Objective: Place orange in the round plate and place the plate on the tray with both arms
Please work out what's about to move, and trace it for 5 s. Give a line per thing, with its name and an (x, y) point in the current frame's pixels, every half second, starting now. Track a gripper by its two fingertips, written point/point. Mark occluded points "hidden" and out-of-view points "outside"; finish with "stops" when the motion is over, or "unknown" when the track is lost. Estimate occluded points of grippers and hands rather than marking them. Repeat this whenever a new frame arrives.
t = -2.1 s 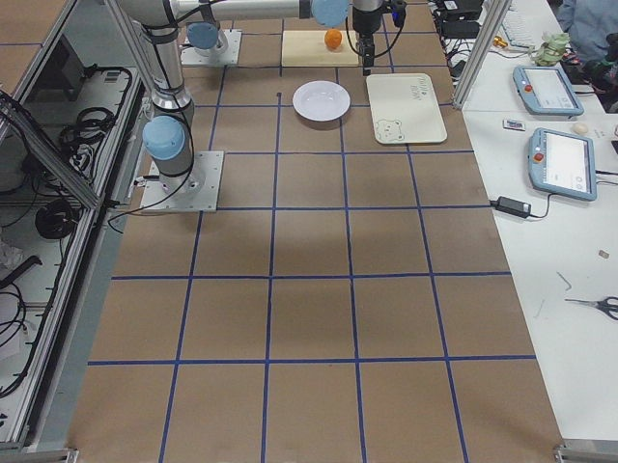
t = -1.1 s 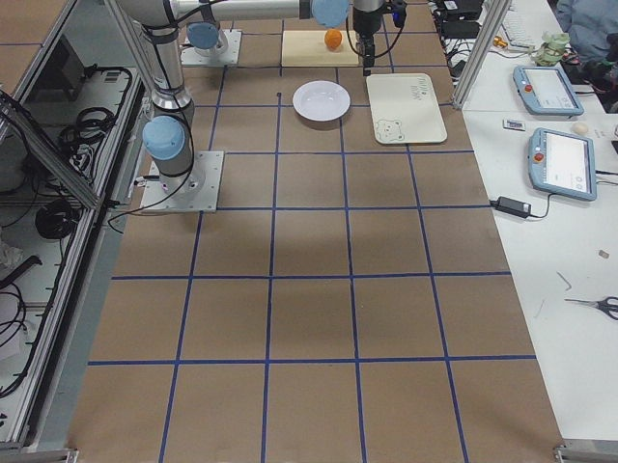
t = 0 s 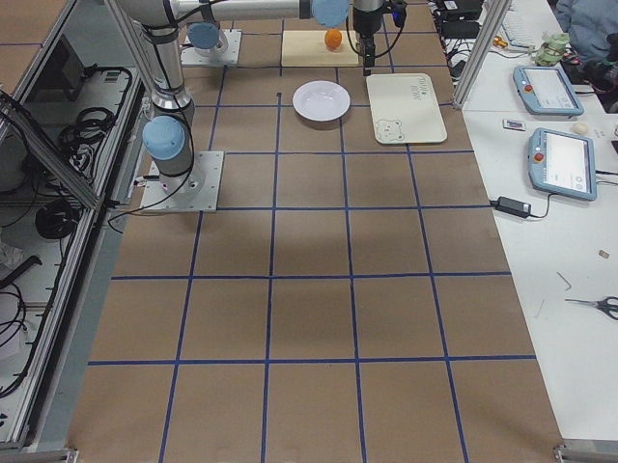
orange: (333, 39) (333, 39) (333, 39) (333, 39) (333, 39) (333, 39) (338, 37) (343, 35) (346, 41) (345, 61) (340, 75)
robot's left gripper: outside outside outside/(331, 0) (332, 3)/(333, 14) (331, 19)/(333, 29) (329, 31)/(331, 42) (335, 38)/(336, 47) (339, 35)/(341, 43) (350, 40)/(355, 47) (341, 65)/(347, 73) (327, 78)/(334, 87)

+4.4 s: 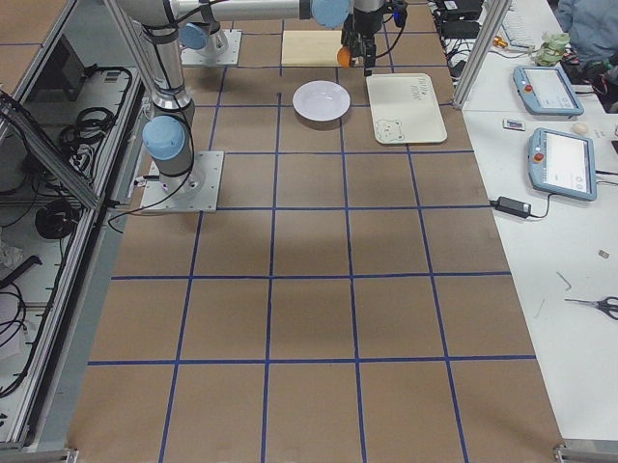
orange: (346, 57) (341, 72) (337, 86) (332, 101) (332, 101) hidden hidden hidden hidden hidden hidden
robot's left gripper: (345, 59)/(351, 66) (330, 77)/(336, 85) (324, 79)/(332, 89) (333, 59)/(338, 72) (342, 16)/(347, 29) outside/(347, 13) outside/(348, 10) outside/(351, 5) outside/(353, 2) outside outside
robot's right gripper: (365, 57)/(368, 76) (365, 57)/(368, 76) (365, 57)/(368, 76) (368, 56)/(370, 76) (366, 72)/(367, 94) (345, 94)/(343, 116) (325, 106)/(320, 127) (320, 108)/(314, 129) (322, 106)/(318, 126) (320, 109)/(317, 121) (324, 109)/(324, 111)

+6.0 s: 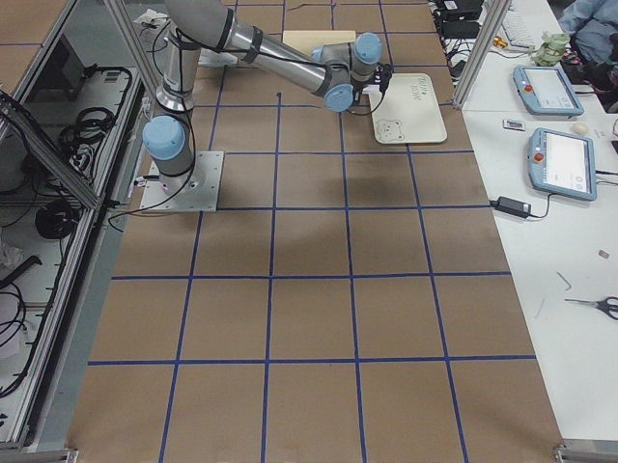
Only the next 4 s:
white round plate: (357, 76) (373, 83) (388, 90) (403, 97) stops
robot's right gripper: (357, 92)/(357, 94) (393, 94)/(393, 96) (402, 104)/(402, 106) (406, 109)/(403, 120) (403, 83)/(400, 104) (363, 57)/(365, 76) (349, 55)/(351, 73) stops

